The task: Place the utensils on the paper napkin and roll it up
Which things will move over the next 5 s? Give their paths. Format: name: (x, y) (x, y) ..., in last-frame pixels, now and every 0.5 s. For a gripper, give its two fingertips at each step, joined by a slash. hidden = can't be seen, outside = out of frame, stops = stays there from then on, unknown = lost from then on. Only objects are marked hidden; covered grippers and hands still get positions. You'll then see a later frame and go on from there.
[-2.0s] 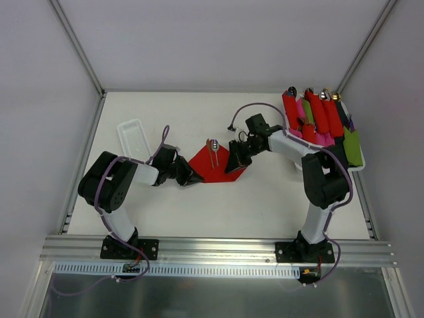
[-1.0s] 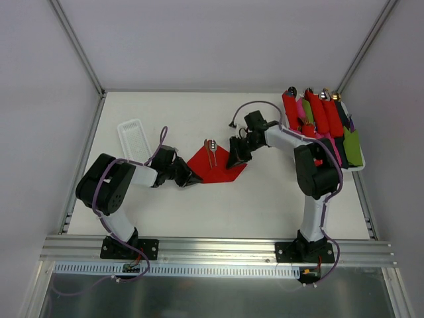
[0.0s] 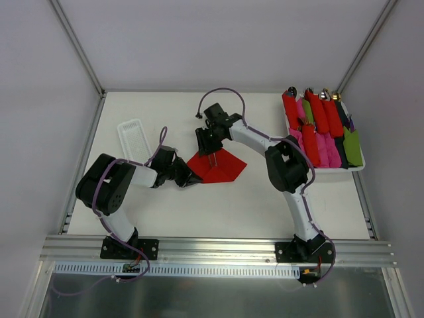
robot's left gripper: (201, 181)/(201, 180) (201, 181)/(201, 180) (201, 181)/(201, 180) (201, 181)/(201, 180) (200, 181)/(200, 180) (199, 181)/(199, 180) (204, 171)/(204, 171) (202, 178)/(204, 176) (200, 173)/(203, 171) (201, 179)/(203, 177) (201, 179)/(203, 176)
robot's right gripper: (200, 156)/(206, 155) (201, 156)/(207, 155) (200, 157)/(206, 156) (215, 145)/(217, 145) (222, 176)/(223, 176) (225, 175)/(225, 175) (226, 174)/(226, 174) (236, 160)/(238, 159) (228, 204)/(231, 200) (213, 197)/(214, 188) (214, 204)/(213, 196)

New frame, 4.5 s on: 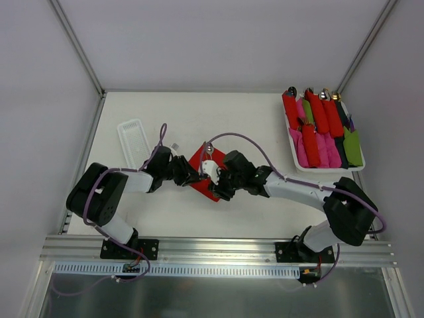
robot's left gripper: (201, 179)/(203, 177) (201, 179)/(203, 176) (201, 179)/(202, 177) (201, 176)/(202, 173) (201, 171)/(202, 169) (201, 177)/(202, 176) (206, 177)/(207, 176) (210, 176)/(211, 176) stops
robot's right gripper: (213, 196)/(215, 188) (213, 204)/(213, 196) (214, 201)/(214, 199) (210, 187)/(210, 187) (212, 181)/(212, 181) (212, 175)/(212, 175) (211, 171)/(211, 171) (212, 170)/(212, 170) (211, 169)/(211, 168) (213, 165)/(216, 159) (239, 153)/(245, 153)

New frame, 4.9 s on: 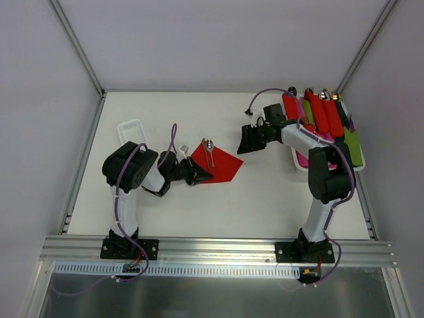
red paper napkin: (213, 164) (212, 163) (212, 163) (210, 162) (205, 162) (202, 161) (206, 161) stops
robot's right gripper: (237, 153)/(243, 151) (234, 159)/(240, 161) (227, 164)/(231, 168) (229, 165)/(229, 165) (218, 164)/(218, 164) (208, 165)/(208, 165) (225, 155)/(227, 157) (226, 167)/(231, 169) (230, 169)/(231, 169) stops

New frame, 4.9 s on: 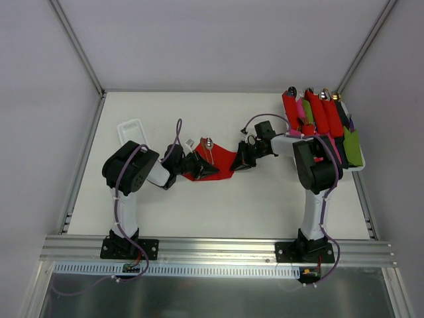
red paper napkin: (210, 161) (208, 161) (204, 161) (203, 161) (203, 161) stops
robot's left gripper: (219, 170)/(219, 170) (218, 170)/(218, 170) (218, 170)/(218, 170) (215, 169)/(216, 168) (207, 177)/(208, 177) (206, 178)/(206, 178) (207, 178)/(207, 177) (206, 178)/(206, 177) (200, 159)/(201, 158) (202, 149)/(203, 147) (203, 162)/(203, 162)
robot's right gripper: (230, 170)/(230, 170) (226, 165)/(226, 165) (215, 166)/(215, 166) (216, 166)/(216, 166) (215, 164)/(215, 164) (213, 166)/(213, 166) (207, 167)/(207, 167) (205, 170)/(207, 171) stops

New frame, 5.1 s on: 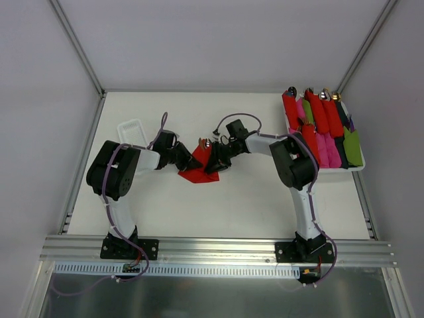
red paper napkin: (201, 164) (202, 164) (202, 165) (202, 169) (204, 172) (209, 173) (214, 173) stops
silver spoon: (209, 156) (210, 157) (211, 158) (212, 161) (214, 165) (218, 167) (223, 168) stops
copper-coloured knife: (205, 158) (206, 159) (207, 160) (208, 163) (210, 167) (214, 168) (219, 169) stops
robot's left gripper: (203, 165)/(203, 165) (203, 168)/(203, 167) (203, 169)/(203, 168) (201, 169)/(202, 168) (215, 170)/(216, 169) (209, 183)/(210, 182) (210, 183)/(210, 182) (210, 182)/(211, 182) (210, 174)/(212, 173) (212, 179)/(214, 177) (210, 185)/(210, 185)
robot's right gripper: (205, 171)/(207, 173) (206, 139)/(207, 140) (203, 156)/(203, 156) (207, 161)/(207, 161) (210, 165)/(210, 165) (218, 165)/(218, 165) (219, 161)/(220, 161) (219, 168)/(219, 168) stops

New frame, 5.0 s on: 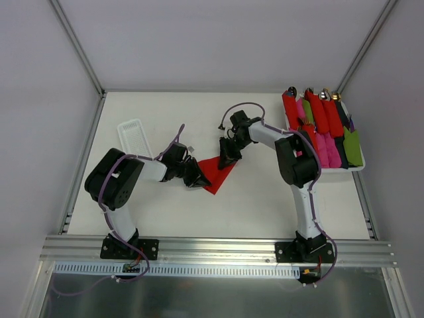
red paper napkin: (213, 173) (213, 172) (215, 172) (215, 170) (205, 170) (200, 170) (199, 170) (197, 169) (197, 169) (201, 169) (202, 169)
silver spoon: (223, 168) (224, 166) (225, 164) (227, 163) (218, 163) (211, 163) stops
copper-coloured knife: (218, 168) (220, 167) (221, 165) (223, 164) (214, 165) (207, 163) stops
robot's left gripper: (210, 185)/(210, 185) (210, 185)/(210, 185) (215, 185)/(215, 184) (217, 184)/(217, 184) (205, 184)/(205, 184) (202, 184)/(202, 184) (203, 183)/(203, 183) (188, 180)/(193, 174) (172, 183)/(177, 176) (185, 170)/(190, 163) (189, 165)/(193, 156)
robot's right gripper: (219, 168)/(220, 168) (227, 147)/(229, 147) (226, 168)/(230, 167) (230, 169)/(232, 170) (221, 156)/(222, 158) (209, 163)/(210, 164) stops

